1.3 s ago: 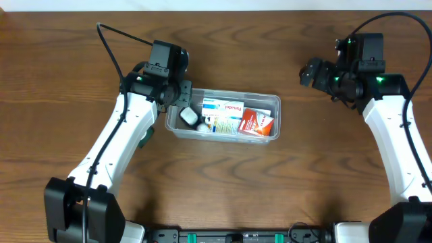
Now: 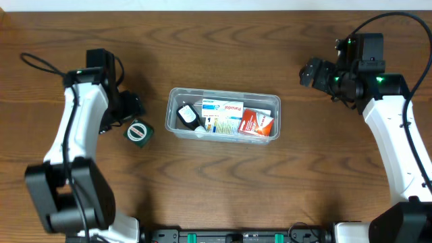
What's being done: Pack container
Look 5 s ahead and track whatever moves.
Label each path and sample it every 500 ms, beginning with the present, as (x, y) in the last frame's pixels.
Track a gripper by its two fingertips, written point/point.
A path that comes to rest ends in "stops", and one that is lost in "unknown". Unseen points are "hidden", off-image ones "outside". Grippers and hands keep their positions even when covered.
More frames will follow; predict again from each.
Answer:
small green box with white round logo: (138, 133) (139, 134) (139, 134) (138, 136) (136, 119) hidden hidden (216, 125) stops
left gripper: (140, 113)/(124, 126) (144, 119)/(127, 134) (147, 124)/(130, 142) (146, 128)/(130, 142) (143, 111)/(130, 127) (178, 102)/(170, 120) (221, 112)/(214, 129) (221, 111)/(216, 130) (213, 103)/(209, 124) (134, 108)/(140, 128) (119, 121)/(132, 147)

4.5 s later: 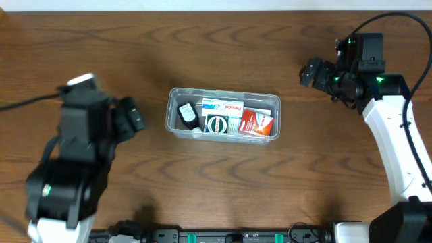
left gripper: (134, 108)/(140, 128) (119, 121)/(132, 147) (119, 121)/(132, 147) (119, 121)/(132, 147) (119, 121)/(132, 147) (119, 121)/(132, 147) (119, 121)/(132, 147) (118, 124)/(131, 151) (117, 139)/(129, 166) (133, 153)/(143, 175) (142, 161)/(152, 181)
right gripper: (306, 66)/(302, 82) (306, 66)/(302, 82) (306, 66)/(302, 82) (311, 91)/(309, 112) (314, 138)/(313, 161) (307, 151)/(306, 180) stops

